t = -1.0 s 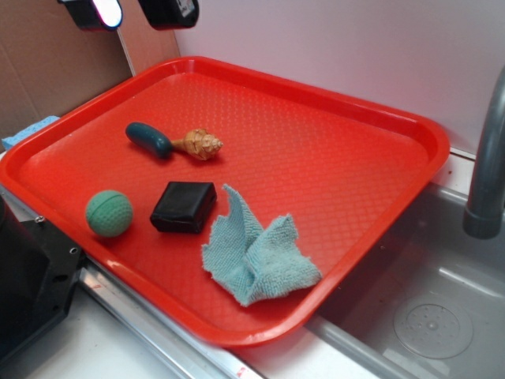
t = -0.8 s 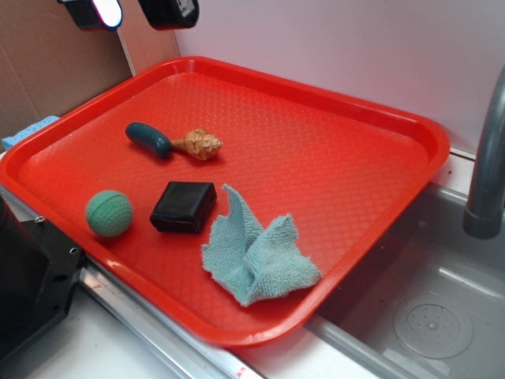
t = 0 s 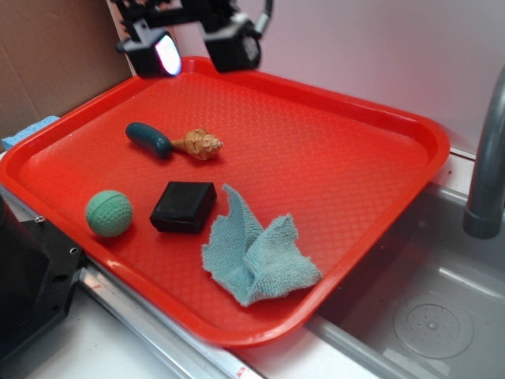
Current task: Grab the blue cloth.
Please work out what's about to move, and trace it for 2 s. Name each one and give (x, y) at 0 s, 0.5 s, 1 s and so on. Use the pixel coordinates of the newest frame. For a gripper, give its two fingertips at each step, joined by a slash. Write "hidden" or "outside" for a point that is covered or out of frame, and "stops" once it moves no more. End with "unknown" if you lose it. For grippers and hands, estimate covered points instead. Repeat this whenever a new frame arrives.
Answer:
robot's right gripper: (172, 79)/(234, 73) (238, 159)/(309, 158) (254, 222)/(328, 225) (247, 271)/(319, 276) (269, 266)/(305, 269)

